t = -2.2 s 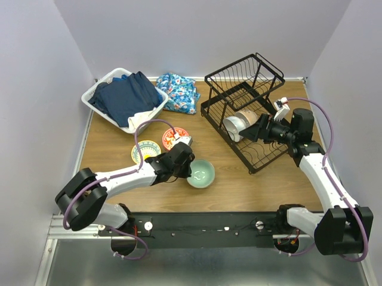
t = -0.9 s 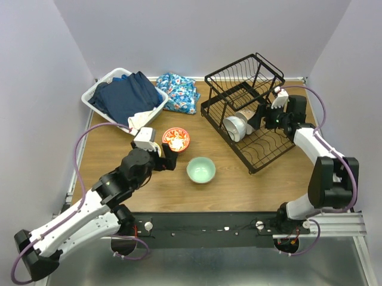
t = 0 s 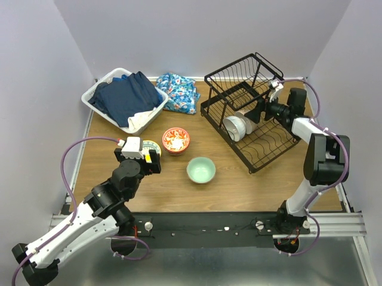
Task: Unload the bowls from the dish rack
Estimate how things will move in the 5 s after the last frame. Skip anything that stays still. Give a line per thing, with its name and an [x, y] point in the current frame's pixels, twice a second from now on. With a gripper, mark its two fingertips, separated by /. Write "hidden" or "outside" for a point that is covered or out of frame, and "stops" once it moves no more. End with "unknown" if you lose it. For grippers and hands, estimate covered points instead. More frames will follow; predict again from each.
beige bowl: [246, 121] [246, 121] [246, 122] [247, 122] [247, 122] [247, 121] [247, 121] [249, 122] [256, 125] [260, 129] [261, 133]
robot's left gripper: [136, 153]/[158, 154] [137, 153]/[158, 154] [138, 153]/[159, 155] [139, 154]/[160, 155] [139, 154]/[161, 156] [140, 154]/[161, 156] [139, 154]/[161, 156] [139, 154]/[160, 155] [139, 154]/[160, 155] [140, 153]/[162, 155] [146, 153]/[167, 156]
robot's right gripper: [244, 115]/[255, 108] [244, 123]/[255, 116] [246, 122]/[256, 116] [247, 122]/[255, 117] [246, 121]/[253, 118] [246, 121]/[253, 117] [248, 120]/[255, 116] [250, 120]/[258, 116] [255, 119]/[266, 116] [259, 123]/[272, 123] [262, 125]/[274, 130]

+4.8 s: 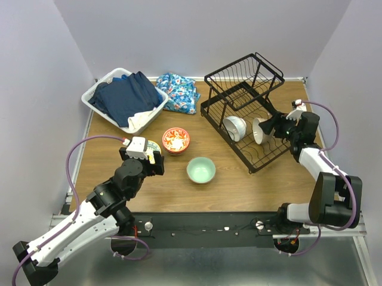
beige bowl: [262, 130] [261, 135] [256, 134] [247, 133] [240, 133] [235, 134] [219, 141] [182, 158] [170, 170] stops
robot's left gripper: [142, 153]/[163, 156] [154, 153]/[174, 156] [177, 144]/[196, 148] [202, 134]/[219, 136] [220, 137]/[236, 136] [229, 135]/[229, 135] [210, 140]/[210, 140] [165, 159]/[166, 159] [157, 176]/[157, 176] [160, 174]/[165, 172] [145, 164]/[164, 159]
robot's right gripper: [261, 124]/[273, 126] [262, 126]/[273, 133] [261, 125]/[270, 132] [257, 123]/[261, 131] [248, 123]/[250, 129] [246, 126]/[247, 131] [244, 124]/[250, 129] [245, 126]/[255, 130] [247, 125]/[259, 128] [251, 125]/[264, 128] [245, 129]/[260, 128]

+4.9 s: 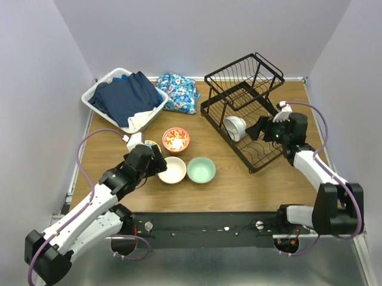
white bowl: [235, 128] [235, 128] [232, 127] [232, 126] [232, 127] [232, 127] [232, 127] [232, 127] [232, 127] [236, 127] [242, 126]
robot's left gripper: [147, 167]/[165, 161] [130, 158]/[150, 154] [125, 158]/[145, 154] stops
robot's right gripper: [246, 129]/[261, 128] [240, 125]/[253, 121] [234, 125]/[244, 120] [233, 127]/[243, 121] [231, 127]/[240, 120] [231, 130]/[240, 123] [230, 131]/[240, 123] [229, 130]/[240, 123] [230, 130]/[240, 123] [233, 129]/[243, 122] [239, 123]/[251, 117]

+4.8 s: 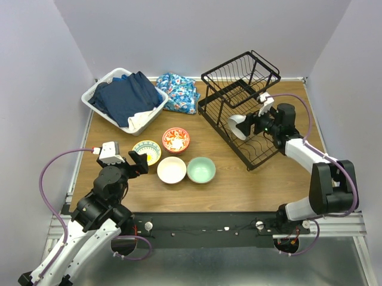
white bowl: [239, 127] [247, 124] [251, 124] [251, 125] [252, 126] [255, 127] [243, 138] [227, 151] [216, 157] [212, 158] [205, 161]
robot's left gripper: [124, 157]/[145, 154] [127, 156]/[147, 154] [129, 156]/[150, 154] [129, 156]/[150, 154] [129, 156]/[149, 154] [132, 157]/[152, 155] [152, 151]/[172, 152] [179, 141]/[198, 144] [194, 148]/[210, 152] [197, 157]/[199, 157] [192, 158]/[192, 158]
robot's right gripper: [237, 125]/[248, 118] [246, 123]/[250, 122] [251, 127]/[259, 127] [259, 121]/[269, 123] [260, 130]/[266, 132] [267, 130]/[267, 130] [259, 130]/[259, 130] [238, 147]/[238, 147] [226, 151]/[226, 151] [222, 153]/[222, 153] [213, 152]/[221, 149]

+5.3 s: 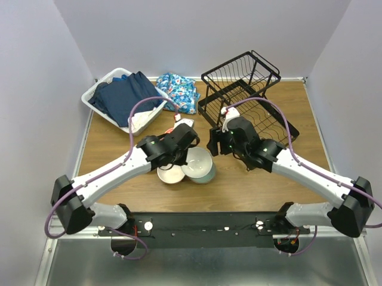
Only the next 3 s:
white bowl: [197, 163] [173, 166] stops
robot's left gripper: [182, 158]/[182, 158] [159, 164]/[159, 164] [157, 167]/[160, 167] [139, 154]/[161, 152] [97, 152]/[120, 148] [80, 164]/[102, 160] [69, 172]/[90, 163]
robot's right gripper: [208, 145]/[222, 140] [215, 140]/[234, 136] [216, 141]/[234, 137] [203, 134]/[222, 130] [237, 98]/[258, 103] [292, 125]/[312, 134] [288, 140]/[309, 145]

